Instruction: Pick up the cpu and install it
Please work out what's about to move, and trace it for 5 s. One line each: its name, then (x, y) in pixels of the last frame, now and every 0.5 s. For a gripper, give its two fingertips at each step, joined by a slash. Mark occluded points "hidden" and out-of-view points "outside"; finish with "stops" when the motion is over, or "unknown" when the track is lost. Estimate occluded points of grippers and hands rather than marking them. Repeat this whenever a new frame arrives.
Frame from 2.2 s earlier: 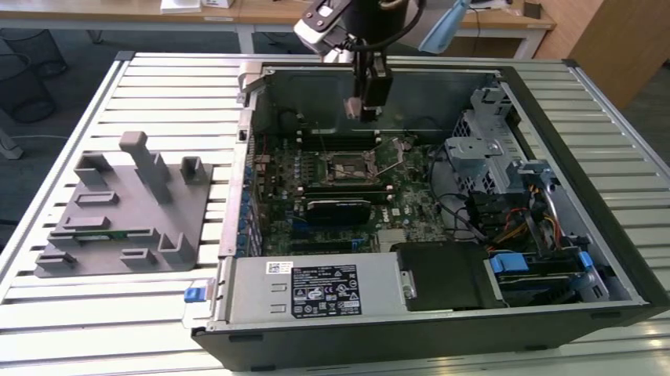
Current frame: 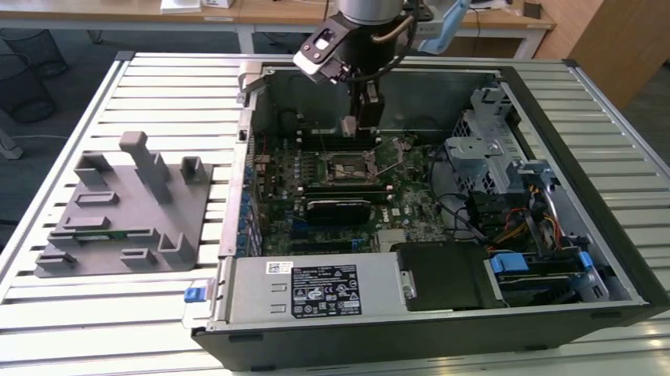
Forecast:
silver square CPU: (357, 125) (356, 129) (355, 133) (355, 137) (355, 140) (354, 143) (354, 146) (352, 148) (351, 151) stops
gripper: (361, 143)/(356, 124) (360, 147)/(355, 128) (359, 151)/(355, 132) (359, 155)/(354, 136) (358, 158)/(354, 139) (358, 161)/(353, 142) (357, 164)/(353, 145) (356, 167)/(352, 148) (354, 168)/(350, 149) stops

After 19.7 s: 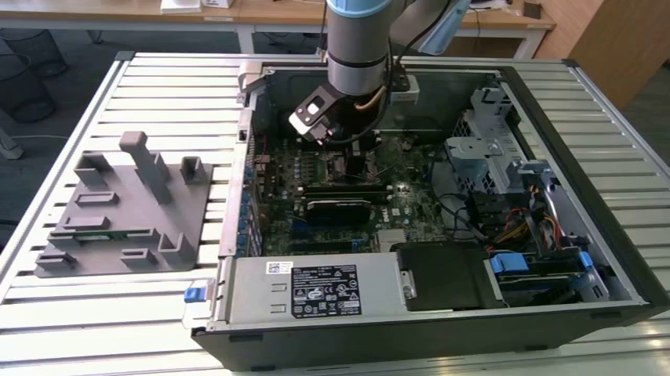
gripper: (351, 184)/(348, 163) (351, 183)/(348, 162) (351, 180)/(349, 162) (350, 175)/(349, 166) (350, 171)/(350, 168) (350, 168)/(350, 168) (350, 168)/(350, 167) stops

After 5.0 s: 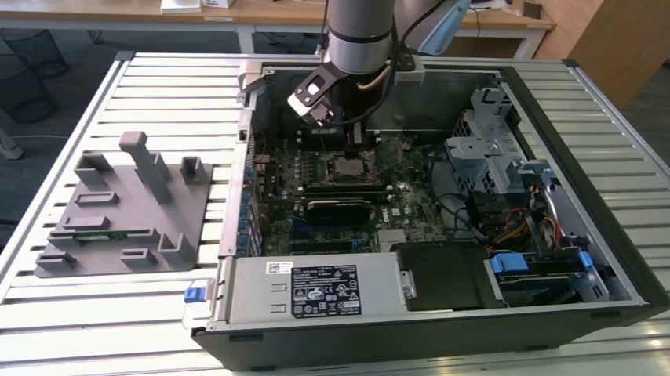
gripper: (351, 163)/(351, 163) (351, 160)/(351, 160) (351, 156)/(351, 155) (352, 156)/(352, 155) (352, 160)/(352, 159) (358, 160)/(358, 160) (359, 156)/(359, 156) (363, 154)/(363, 154) (371, 154)/(370, 154) (374, 153)/(373, 152) (378, 152)/(378, 152)

